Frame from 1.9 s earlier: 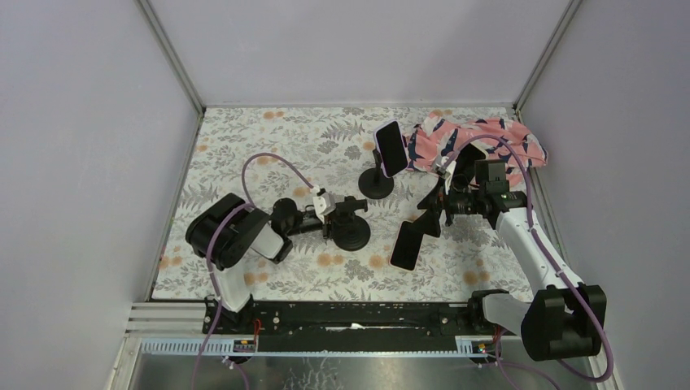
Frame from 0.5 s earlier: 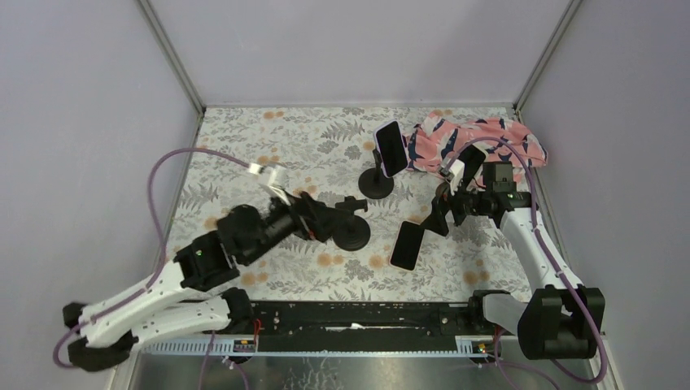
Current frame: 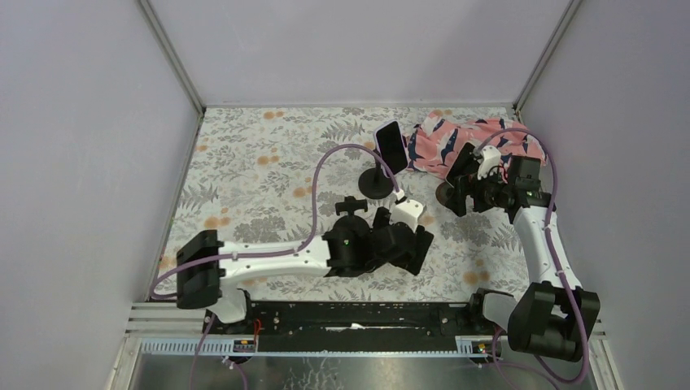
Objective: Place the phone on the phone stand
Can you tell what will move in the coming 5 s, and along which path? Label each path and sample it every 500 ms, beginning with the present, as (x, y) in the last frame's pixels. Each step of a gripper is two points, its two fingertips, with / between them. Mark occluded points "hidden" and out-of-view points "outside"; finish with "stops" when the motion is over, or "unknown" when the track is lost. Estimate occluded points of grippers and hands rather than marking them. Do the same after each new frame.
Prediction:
black phone with light case: (406, 246) (406, 246) (406, 246) (406, 246) (406, 246) (406, 247) (408, 246) (418, 237) (426, 232) (428, 231) (423, 226)
robot's left gripper: (395, 237)/(423, 252) (401, 233)/(428, 245) (395, 234)/(422, 245) (394, 236)/(421, 245) (392, 241)/(418, 250) (396, 243)/(418, 251) (386, 241)/(408, 250) (400, 226)/(423, 235) (406, 220)/(429, 232) (409, 216)/(432, 229) (403, 227)/(426, 249)
robot's right gripper: (446, 203)/(469, 194) (448, 201)/(473, 193) (447, 202)/(472, 194) (447, 202)/(472, 194) (447, 202)/(472, 194) (443, 202)/(466, 194) (431, 202)/(446, 199) (428, 201)/(440, 202) (426, 203)/(433, 206) (423, 207)/(424, 207) (424, 208)/(424, 207)

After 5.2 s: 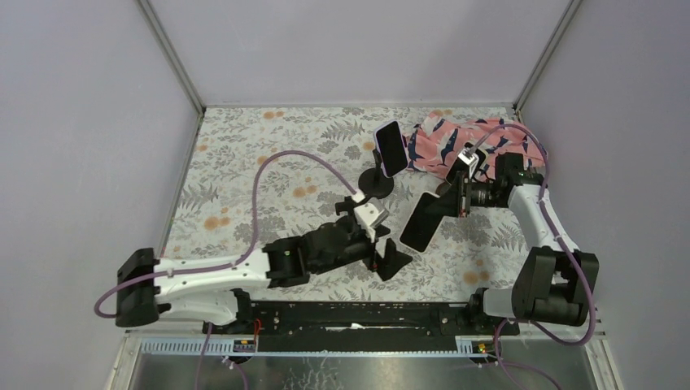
black phone with light case: (422, 222) (414, 241) (400, 246) (390, 248) stops
robot's left gripper: (392, 232)/(412, 256) (370, 261)/(383, 281) (385, 256)/(394, 274) (394, 263)/(395, 264) (385, 265)/(386, 266) (384, 263)/(384, 265) (384, 265)/(385, 266) (384, 265)/(385, 266) (384, 265)/(385, 266) (382, 265)/(383, 266) (372, 249)/(380, 272)
robot's right gripper: (425, 210)/(425, 209) (417, 236)/(417, 233) (399, 239)/(397, 236) (390, 242)/(389, 239) (384, 251)/(380, 242) (381, 254)/(378, 247) (379, 248)/(377, 244) (380, 250)/(377, 243) (379, 248)/(377, 244) stops

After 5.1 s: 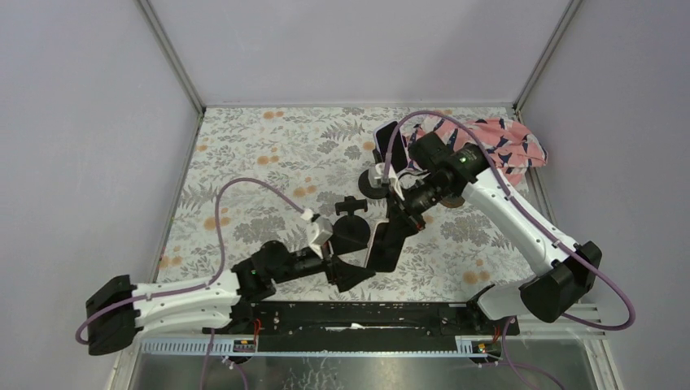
black phone with light case: (386, 247) (389, 235) (393, 223) (391, 215) (382, 215) (373, 218) (364, 217) (359, 213) (362, 214) stops
black round-base phone stand: (350, 225) (350, 225) (350, 225) (352, 230) (357, 243) (359, 249) (359, 249) (359, 249) (359, 249) (360, 250) (363, 253)
robot's left gripper: (369, 248)/(377, 272) (333, 222)/(350, 242) (347, 213)/(360, 230) (360, 213)/(362, 215) (370, 234)/(371, 238) (359, 226)/(365, 254) (333, 225)/(347, 252) (334, 227)/(346, 242) (339, 224)/(347, 234) (345, 227)/(347, 228) (352, 229)/(354, 230)
robot's right gripper: (383, 241)/(382, 239) (393, 220)/(392, 218) (395, 215)/(394, 212) (394, 210)/(394, 208) (381, 207)/(381, 204) (376, 209)/(376, 206) (353, 206)/(352, 203) (358, 210)/(357, 207) stops

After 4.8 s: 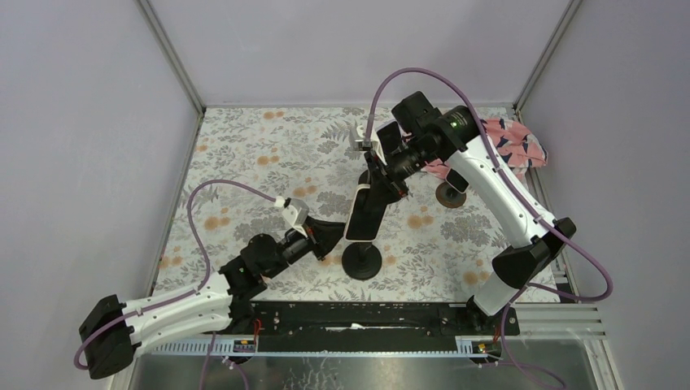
black phone with light case: (367, 213) (362, 232) (374, 223) (393, 202) (399, 197) (400, 200) (402, 204) stops
robot's left gripper: (348, 227)/(350, 229) (356, 230)/(357, 232) (352, 232)/(353, 232) (339, 219)/(339, 219) (350, 218)/(351, 219) (340, 217)/(354, 226) (336, 208)/(346, 223) (345, 205)/(352, 225) (353, 208)/(355, 218) (357, 211)/(357, 213) (352, 209)/(352, 209)
robot's right gripper: (363, 209)/(363, 206) (357, 235)/(355, 232) (383, 192)/(382, 188) (397, 193)/(397, 190) (399, 192)/(399, 190) (402, 194)/(402, 191) (403, 198)/(404, 195) stops

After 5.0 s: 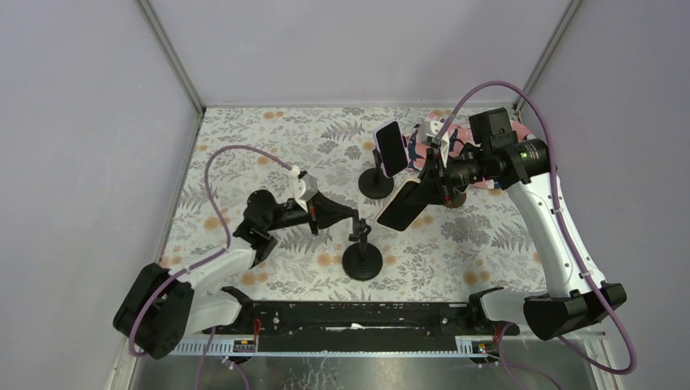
black phone with light case: (402, 206) (387, 212) (368, 228) (360, 237) (354, 241) (355, 240) (358, 238) (362, 234) (365, 226) (368, 217) (371, 212)
black round-base phone stand: (361, 251) (365, 247) (367, 245) (366, 245) (366, 246) (366, 246) (366, 246) (367, 239) (369, 233) (371, 227) (372, 223)
robot's left gripper: (354, 210)/(354, 210) (339, 210)/(339, 210) (345, 206)/(345, 206) (349, 210)/(349, 210) (350, 217)/(350, 217) (351, 220)/(351, 220) (351, 219)/(351, 219) (354, 216)/(354, 216) (357, 214)/(357, 214) (360, 207)/(360, 207) (361, 202)/(361, 202)
robot's right gripper: (405, 199)/(405, 196) (397, 189)/(397, 186) (366, 225)/(365, 222) (349, 236)/(347, 233) (350, 242)/(347, 239) (350, 239)/(347, 236) (357, 238)/(354, 235) (360, 231)/(358, 228) (366, 220)/(365, 217) (370, 213)/(369, 210) (371, 208)/(370, 205)

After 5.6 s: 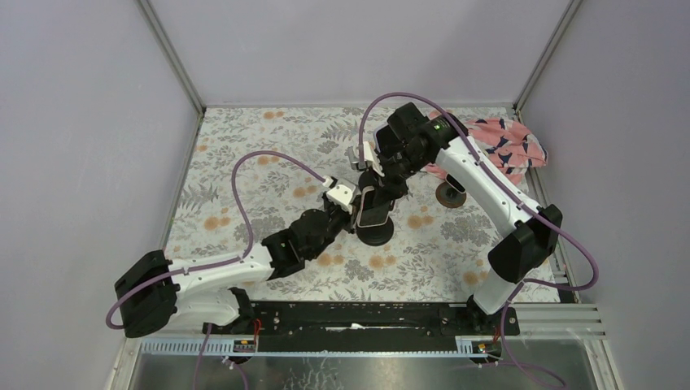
black phone with light case: (373, 206) (375, 201) (378, 196) (379, 194) (379, 192) (379, 191) (379, 189) stops
robot's left gripper: (363, 197)/(363, 197) (365, 191)/(365, 191) (365, 187)/(365, 187) (364, 183)/(364, 183) (364, 182)/(364, 182) (364, 181)/(364, 181) (363, 179)/(363, 179) (362, 177)/(362, 177) stops
robot's right gripper: (374, 203)/(373, 200) (378, 197)/(377, 194) (380, 192)/(380, 189) (380, 189)/(380, 186) (381, 187)/(381, 185) (382, 186)/(383, 184) (383, 185)/(383, 182) (382, 183)/(383, 181) stops

